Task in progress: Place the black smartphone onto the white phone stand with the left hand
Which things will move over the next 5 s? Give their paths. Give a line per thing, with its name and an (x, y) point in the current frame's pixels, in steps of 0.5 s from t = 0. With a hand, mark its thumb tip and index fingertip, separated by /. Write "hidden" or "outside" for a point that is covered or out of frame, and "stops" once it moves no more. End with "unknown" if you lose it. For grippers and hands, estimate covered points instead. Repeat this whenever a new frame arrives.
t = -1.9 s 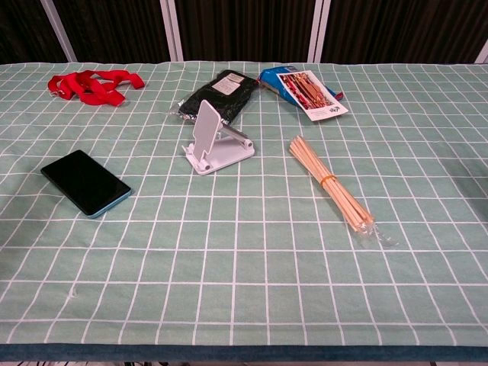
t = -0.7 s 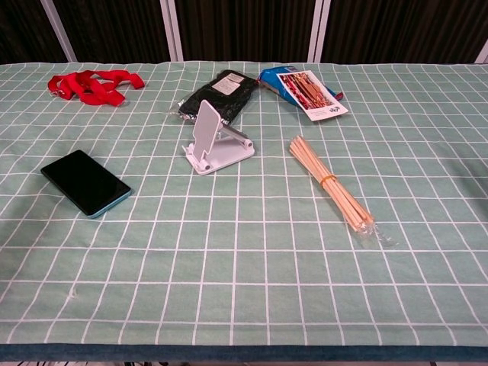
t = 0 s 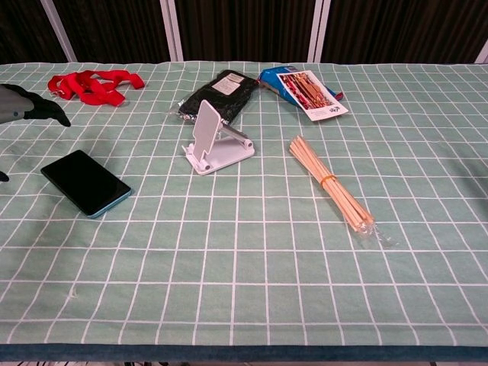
black smartphone: (86, 184) (86, 184) (86, 184) (86, 184) (87, 184) (90, 182) (102, 157) (130, 123) (172, 102) (185, 95) (192, 102)
left robot hand: (8, 179)/(69, 125) (34, 193)/(94, 145) (58, 203)/(115, 159) (66, 204)/(114, 168) (68, 202)/(111, 170) (72, 200)/(112, 170) (85, 176)/(121, 144) (121, 145)/(143, 109) (176, 122)/(179, 88) (197, 107)/(186, 82) (203, 108)/(191, 89)

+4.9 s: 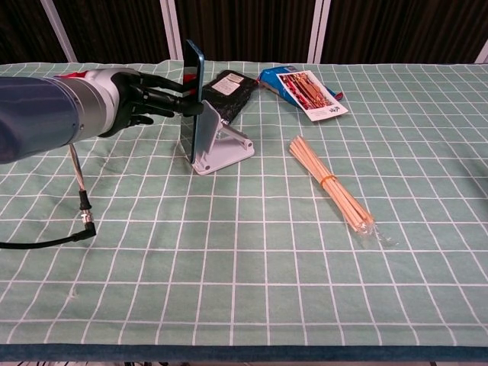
black smartphone: (191, 101) (196, 102) (198, 105) (200, 108) stops
left robot hand: (202, 108)/(191, 89) (207, 109)/(194, 90) (208, 112)/(196, 93) (210, 116)/(197, 96) (212, 119)/(199, 97) (212, 120)/(200, 98) (213, 121)/(201, 98) (207, 118)/(200, 97) (206, 121)/(194, 95) (203, 125)/(183, 90) (122, 107)/(111, 55)

